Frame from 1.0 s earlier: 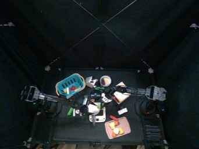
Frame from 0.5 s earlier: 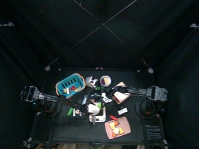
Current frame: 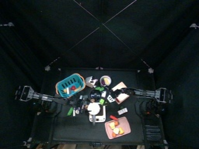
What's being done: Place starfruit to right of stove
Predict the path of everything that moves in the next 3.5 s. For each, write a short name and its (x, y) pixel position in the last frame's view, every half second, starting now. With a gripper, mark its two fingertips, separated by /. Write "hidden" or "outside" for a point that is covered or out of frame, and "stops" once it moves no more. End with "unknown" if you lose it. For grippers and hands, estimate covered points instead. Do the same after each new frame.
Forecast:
green starfruit: (102, 101) (104, 102) (107, 101) (109, 103) (110, 105) (110, 106) (111, 108) (111, 109)
left gripper: (91, 111)/(93, 102) (87, 108)/(88, 99) stops
right gripper: (104, 104)/(102, 100) (105, 104)/(104, 100) (107, 103)/(107, 99) (109, 106)/(108, 102) (110, 107)/(109, 103) (111, 108)/(109, 104) (111, 110)/(110, 106) (111, 111)/(110, 107)

